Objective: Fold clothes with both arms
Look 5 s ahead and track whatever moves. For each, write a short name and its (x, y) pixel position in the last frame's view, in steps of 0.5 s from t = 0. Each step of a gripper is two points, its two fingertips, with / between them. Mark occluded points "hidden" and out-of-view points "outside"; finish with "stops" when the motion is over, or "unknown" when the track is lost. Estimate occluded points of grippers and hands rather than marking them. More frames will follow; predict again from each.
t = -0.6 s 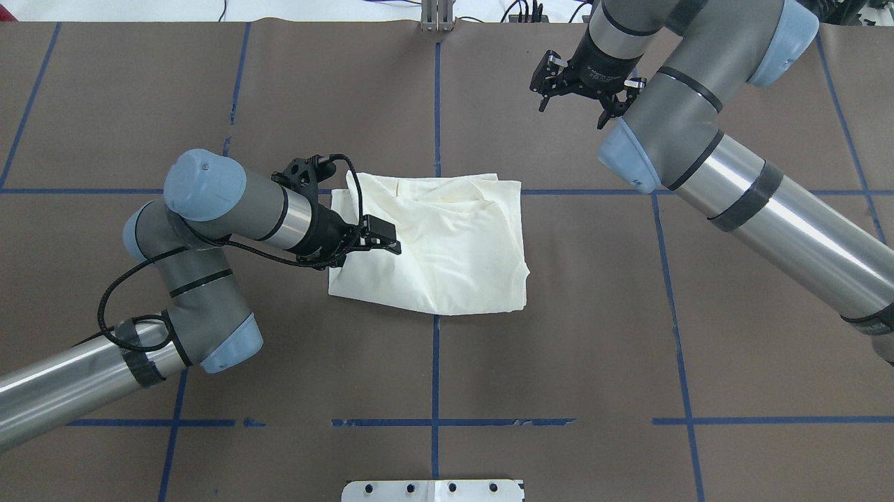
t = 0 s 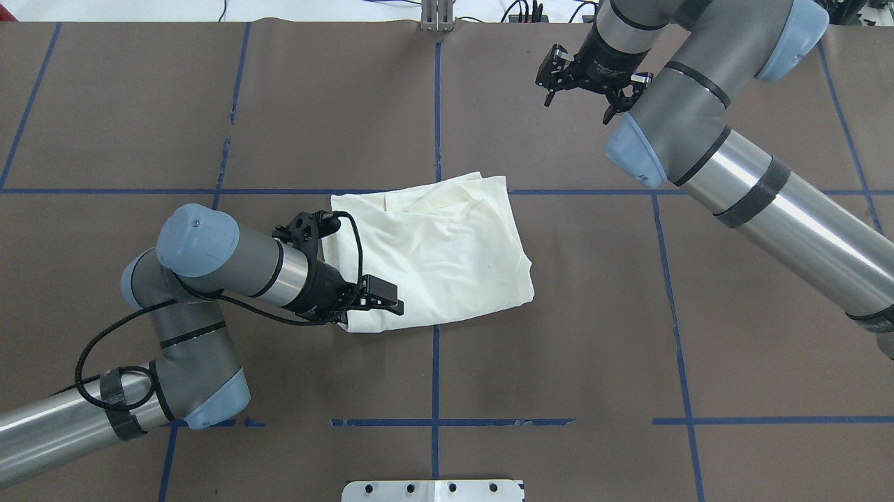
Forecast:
folded white cloth: (430, 252) (425, 264) (420, 275) stops
robot's left gripper: (360, 322)/(402, 312) (370, 365)/(413, 358) (312, 371)/(353, 365) (213, 248)/(253, 232) (92, 150)/(141, 143) outside outside outside outside outside outside
robot's right gripper: (550, 104)/(603, 120) (554, 104)/(607, 120) (563, 105)/(617, 120) (608, 110)/(663, 123) (657, 122)/(712, 129) (762, 130)/(819, 127) (866, 161)/outside outside outside outside outside

